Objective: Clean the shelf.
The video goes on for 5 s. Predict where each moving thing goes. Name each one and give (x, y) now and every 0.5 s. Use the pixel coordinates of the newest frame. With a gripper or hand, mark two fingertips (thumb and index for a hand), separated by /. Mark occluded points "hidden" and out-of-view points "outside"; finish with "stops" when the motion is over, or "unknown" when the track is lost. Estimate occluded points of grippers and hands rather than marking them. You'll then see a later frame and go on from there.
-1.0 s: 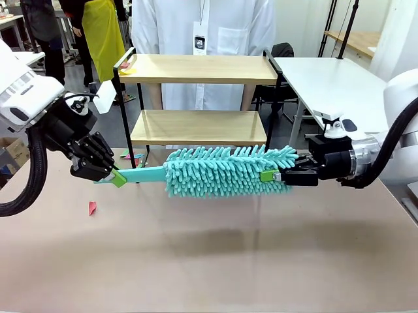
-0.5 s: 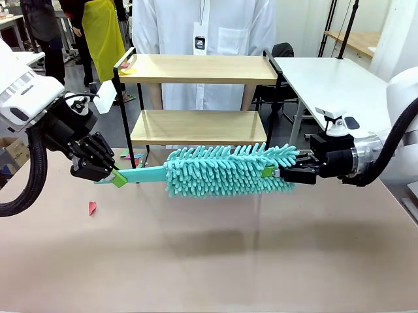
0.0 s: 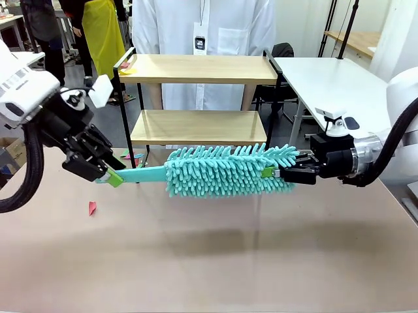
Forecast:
turquoise microfiber duster: (208, 171) (208, 172) (208, 171) (240, 98) (324, 49) (382, 49) (395, 70) (386, 99) stops
hand on the right: outside outside outside outside outside outside outside outside outside (344, 100)/(323, 125) (358, 83)/(338, 105)
robot's left gripper: (117, 184)/(122, 167) (62, 159)/(72, 136) (38, 162)/(51, 138) stops
robot's right gripper: (257, 170)/(258, 173) (256, 171)/(258, 174) (257, 169)/(258, 172) (288, 106)/(290, 108) (363, 53)/(362, 53) outside outside (415, 110)/(410, 109) stops

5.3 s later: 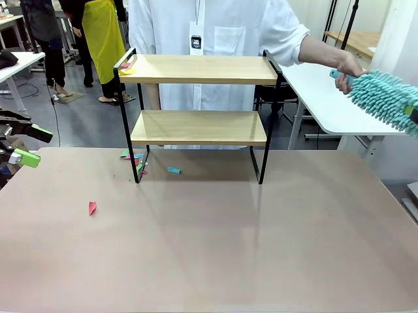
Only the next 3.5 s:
turquoise microfiber duster: (383, 100) (381, 96) (380, 95) (383, 95) (386, 97) (365, 99) (272, 134) hidden
hand on the right: (367, 73)/(347, 93) (365, 70)/(346, 89) (364, 68)/(345, 89) (367, 67)/(347, 89) (369, 71)/(350, 91) (349, 79)/(333, 97) (268, 117)/(263, 122) outside
robot's right gripper: (413, 111)/(408, 110) outside/(402, 104) outside outside stops

